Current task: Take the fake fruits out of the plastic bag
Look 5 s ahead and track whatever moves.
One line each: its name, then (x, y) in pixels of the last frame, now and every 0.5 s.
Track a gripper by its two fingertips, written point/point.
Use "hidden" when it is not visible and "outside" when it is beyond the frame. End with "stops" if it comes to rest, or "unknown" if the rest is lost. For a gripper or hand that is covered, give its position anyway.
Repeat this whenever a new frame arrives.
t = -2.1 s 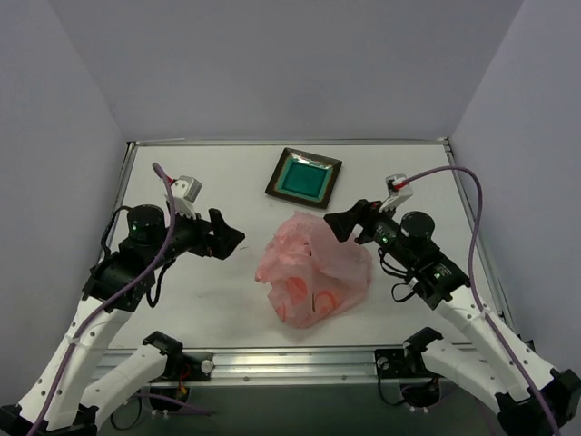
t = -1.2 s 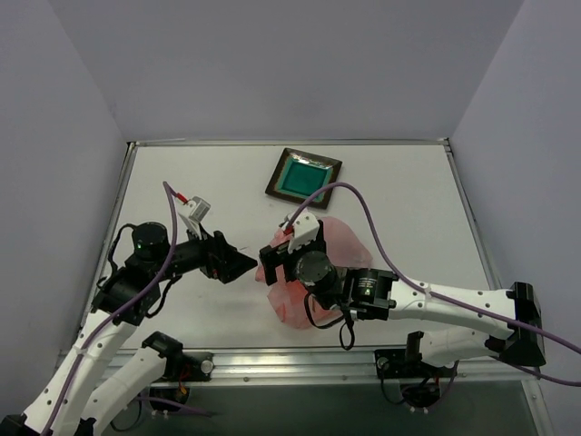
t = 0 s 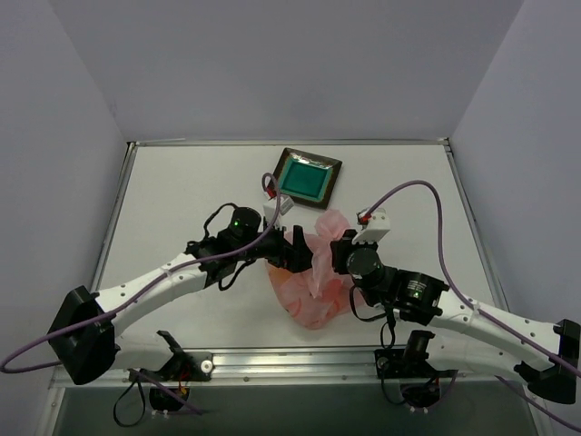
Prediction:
pink plastic bag: (313, 271) (312, 271) (310, 270) (303, 269) (289, 250) (295, 255) stops
red and yellow fake lychee bunch: hidden hidden (307, 256) (292, 260) (285, 247) (289, 250) (289, 250) hidden hidden (287, 244) (286, 245)
robot's left gripper: (300, 253)/(319, 262) (312, 247)/(317, 249) (269, 236)/(269, 236) (243, 267)/(243, 267) (232, 257)/(232, 257) (248, 259)/(248, 259) (248, 260)/(249, 260) (232, 268)/(250, 269) (272, 271)/(290, 274) (266, 256)/(280, 256) (278, 256)/(278, 256)
robot's right gripper: (332, 243)/(333, 243) (334, 252)/(334, 252) (334, 250)/(334, 250) (352, 233)/(352, 233) (337, 210)/(337, 210) (341, 219)/(366, 224) (299, 242)/(304, 241) (275, 253)/(275, 253) (268, 242)/(268, 242) (271, 246)/(271, 246) (275, 255)/(275, 255)

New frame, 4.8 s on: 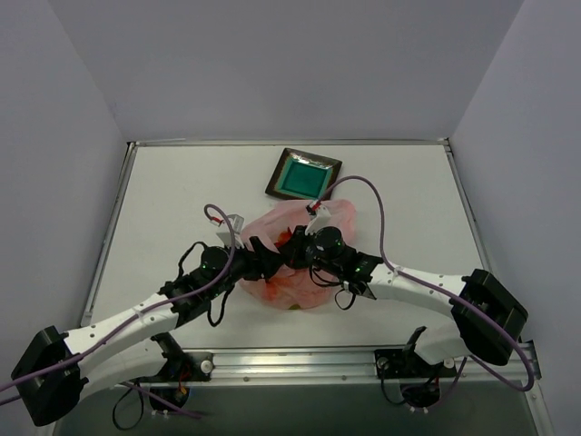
pink plastic bag: (297, 253) (294, 253) (290, 256) (291, 255) (291, 254) (289, 257) (290, 259) stops
robot's left gripper: (271, 257)/(284, 257) (267, 259)/(267, 259) (250, 272)/(250, 272) (251, 265)/(251, 265) (252, 264)/(252, 264) (250, 265)/(250, 265) (243, 276)/(243, 276) (241, 281)/(241, 281) (238, 281)/(238, 281) (232, 279)/(232, 279) (230, 282)/(230, 282)
robot's right gripper: (273, 252)/(273, 252) (284, 253)/(294, 252) (285, 258)/(297, 253) (295, 290)/(296, 289) (283, 270)/(285, 269) (278, 280)/(279, 280) (295, 310)/(296, 310) (276, 275)/(282, 273) (282, 270)/(293, 268) (276, 269)/(286, 263) (263, 295)/(280, 280)

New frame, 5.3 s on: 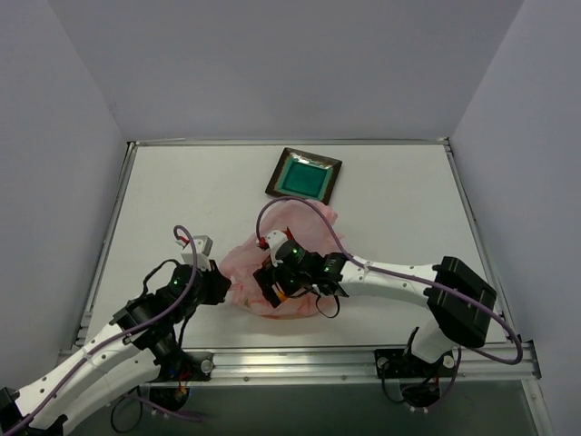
yellow fake mango: (282, 291) (286, 291) (290, 286) (289, 251) (300, 165) (310, 179) (311, 176) (315, 168) (317, 174) stops
robot's left gripper: (230, 282)/(230, 282) (232, 283)/(232, 283) (234, 285)/(234, 285) (242, 281)/(242, 281) (239, 284)/(239, 284) (236, 284)/(236, 284) (237, 280)/(237, 280) (241, 272)/(241, 272) (251, 285)/(251, 285) (258, 284)/(258, 284) (261, 286)/(261, 286)
robot's right gripper: (265, 297)/(286, 278) (277, 307)/(290, 294) (271, 287)/(284, 276) (262, 260)/(277, 249) (289, 146)/(306, 144) (294, 170)/(308, 170) (297, 165)/(321, 166) (310, 183)/(313, 182) (276, 277)/(280, 275) (314, 283)/(318, 282) (312, 293)/(332, 291)

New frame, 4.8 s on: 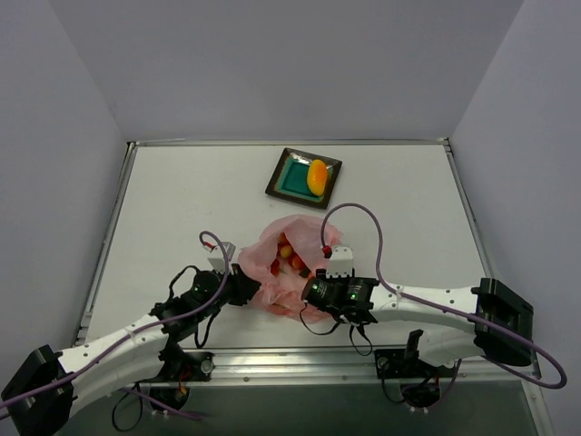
pink plastic bag: (292, 268) (296, 265) (298, 265) (300, 267) (302, 269) stops
fake orange: (314, 285) hidden hidden hidden hidden (313, 282) (305, 278) (282, 254) (288, 176) stops
red and yellow fake lychee bunch: (292, 254) (292, 254) hidden (295, 254) (298, 255) (300, 256) (302, 254) hidden (304, 256) stops
robot's left gripper: (261, 283)/(261, 283) (261, 287)/(261, 287) (261, 286)/(261, 286) (260, 288)/(260, 288) (262, 291)/(262, 291) (269, 297)/(269, 297) (267, 297)/(267, 297) (267, 297)/(267, 297) (273, 301)/(273, 301) (273, 298)/(273, 298) (268, 298)/(268, 298)
robot's right gripper: (325, 295)/(336, 295) (290, 279)/(296, 278) (299, 266)/(307, 264) (306, 276)/(330, 271) (314, 282)/(340, 280) (302, 282)/(324, 279) (285, 286)/(306, 278) (261, 265)/(279, 251) (275, 159)/(298, 157) (278, 178)/(299, 176) (277, 172)/(304, 170)

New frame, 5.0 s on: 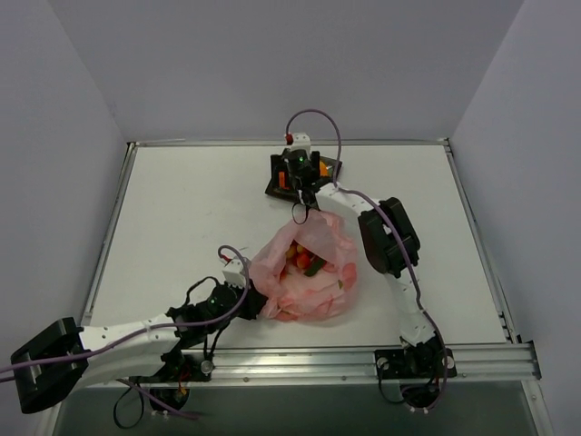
pink plastic bag: (306, 268) (304, 271) (300, 269) (294, 270) (289, 271) (288, 270) (287, 271) (288, 270) (293, 270) stops
red berry sprig with green leaves: (282, 272) (282, 270) (281, 270) hidden hidden hidden hidden hidden (275, 265) (278, 249) (293, 174)
red and yellow fake lychee bunch: (303, 257) (299, 254) (296, 252) (294, 255) (293, 255) (293, 255) (292, 255) (292, 254) (292, 252) (292, 253) (295, 256)
robot's left gripper: (269, 298)/(269, 298) (263, 291)/(263, 291) (245, 290)/(245, 290) (236, 301)/(236, 301) (234, 309)/(234, 309) (232, 308)/(232, 308) (232, 303)/(232, 303) (233, 302)/(233, 302) (239, 300)/(239, 300) (249, 296)/(249, 296) (248, 306)/(248, 306)
robot's right gripper: (277, 174)/(303, 171) (285, 168)/(287, 168) (295, 278)/(295, 278) (267, 279)/(284, 276) (268, 269)/(278, 267) (268, 263)/(276, 262) (264, 262)/(273, 260) (275, 264)/(275, 264) (276, 271)/(276, 271) (272, 263)/(272, 263) (290, 160)/(290, 160)

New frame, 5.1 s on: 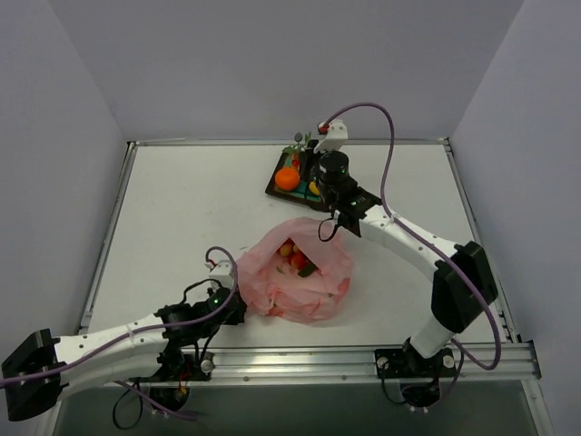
red berry sprig with green leaves: (298, 154) (292, 164) (292, 162) (295, 163) stops
red and yellow fake lychee bunch: (296, 257) (296, 259) (296, 257) (296, 257) (295, 256) (294, 255) (293, 254) (292, 254) (289, 255) (291, 269) (269, 255)
robot's left gripper: (247, 306)/(247, 306) (252, 306)/(252, 306) (255, 304)/(255, 304) (251, 303)/(251, 303) (251, 304)/(251, 304) (256, 292)/(256, 292) (254, 291)/(254, 291) (256, 289)/(256, 289) (258, 278)/(258, 278) (260, 274)/(260, 274) (263, 275)/(263, 275)
robot's right gripper: (298, 154)/(298, 154) (291, 166)/(291, 166) (296, 150)/(296, 150) (295, 153)/(304, 153) (284, 162)/(284, 162) (279, 258)/(284, 255) (284, 259)/(303, 254) (289, 265)/(303, 260) (284, 260)/(294, 256) (273, 262)/(281, 257) (248, 243)/(257, 238)

